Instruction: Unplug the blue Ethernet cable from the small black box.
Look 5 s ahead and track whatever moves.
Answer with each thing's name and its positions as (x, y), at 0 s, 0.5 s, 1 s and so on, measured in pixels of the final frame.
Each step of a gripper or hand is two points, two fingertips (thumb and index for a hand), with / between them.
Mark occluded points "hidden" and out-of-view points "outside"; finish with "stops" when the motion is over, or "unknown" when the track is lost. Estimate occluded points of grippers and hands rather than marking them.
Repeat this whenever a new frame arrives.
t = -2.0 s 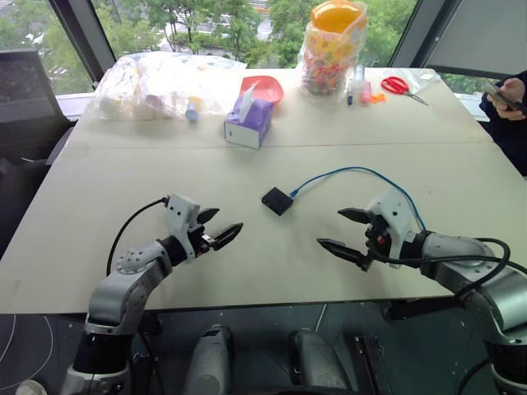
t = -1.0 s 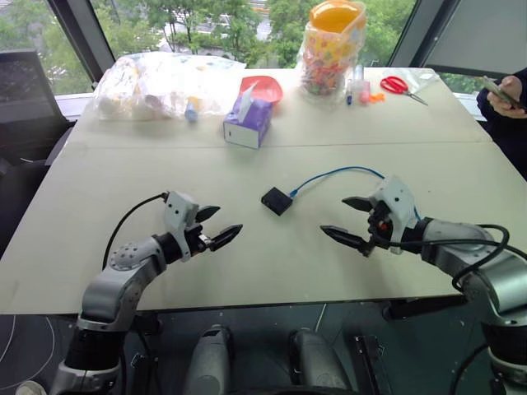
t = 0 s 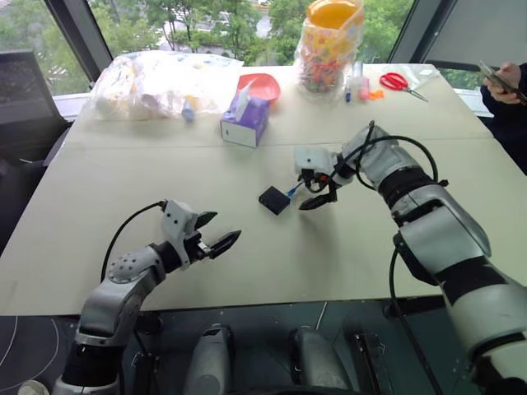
small black box: (278, 201) (268, 200) (262, 196) (264, 198) (261, 199) (259, 200) (254, 202) (244, 204) (240, 206) stops
blue Ethernet cable: (378, 181) (371, 179) (371, 183) (372, 187) (369, 190) (366, 193) (364, 194) (359, 200) (357, 206) stops
smartphone: (497, 80) (487, 72) (491, 65) (497, 66) (499, 70) (501, 73) (509, 92) (506, 86) (503, 77) (502, 59) (505, 53)
left gripper: (218, 213)/(242, 230) (208, 214)/(234, 230) (206, 203)/(232, 218) (220, 197)/(239, 210) (239, 197)/(249, 208) (258, 197)/(259, 205) (253, 198)/(254, 207) (244, 200)/(245, 210) (240, 200)/(240, 211) stops
right gripper: (297, 179)/(298, 208) (282, 190)/(283, 213) (280, 197)/(280, 202) (282, 197)/(283, 203) (280, 197)/(281, 203) (278, 197)/(280, 203) (283, 188)/(281, 217) (279, 190)/(272, 221) (268, 202)/(261, 220) (261, 207)/(256, 221) (259, 211)/(259, 216)
human hand: (497, 73)/(484, 82) (484, 63)/(473, 72) (489, 57)/(476, 65) (496, 59)/(482, 67) (499, 63)/(484, 71) (501, 67)/(487, 75) (508, 85)/(497, 95) (506, 79)/(494, 90) (502, 71)/(490, 79) (504, 56)/(491, 62) (508, 49)/(493, 55)

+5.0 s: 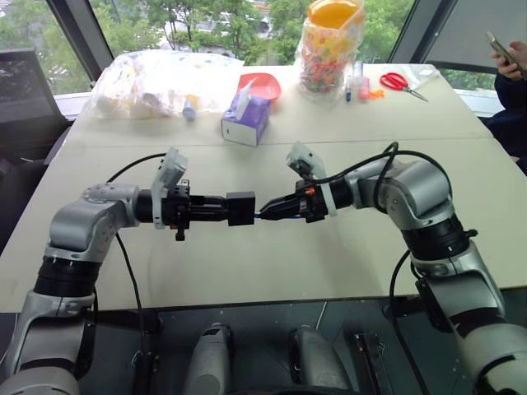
small black box: (240, 208) (241, 207) (242, 207) (242, 208) (241, 209) (241, 209) (241, 209) (240, 211) (236, 210) (224, 200) (236, 199)
blue Ethernet cable: (357, 209) (357, 208) (357, 208) (357, 208) (357, 208) (357, 208) (357, 208) (356, 209) (359, 211) (366, 213) (382, 183)
smartphone: (505, 53) (504, 57) (515, 73) (521, 82) (517, 75) (507, 59) (504, 51) (505, 55) (513, 68) (519, 78) (514, 67)
left gripper: (240, 202)/(240, 214) (241, 201)/(241, 212) (242, 201)/(242, 213) (242, 202)/(242, 214) (241, 203)/(241, 215) (241, 203)/(241, 215) (241, 203)/(241, 215) (240, 206)/(240, 217) (236, 205)/(236, 216) (225, 195)/(224, 206) (237, 194)/(238, 204)
right gripper: (259, 211)/(259, 216) (256, 208)/(255, 216) (258, 209)/(256, 219) (259, 210)/(256, 222) (261, 212)/(258, 221) (261, 212)/(258, 222) (259, 209)/(256, 229) (257, 211)/(255, 228) (264, 215)/(262, 225) (279, 222)/(277, 228) (296, 147)/(296, 151)
human hand: (508, 49)/(493, 55) (506, 52)/(492, 58) (516, 68)/(503, 78) (523, 79)/(511, 91) (518, 72)/(505, 82) (509, 54)/(495, 62) (509, 44)/(493, 53) (508, 53)/(492, 59) (515, 64)/(502, 75) (520, 72)/(509, 87) (515, 63)/(500, 72)

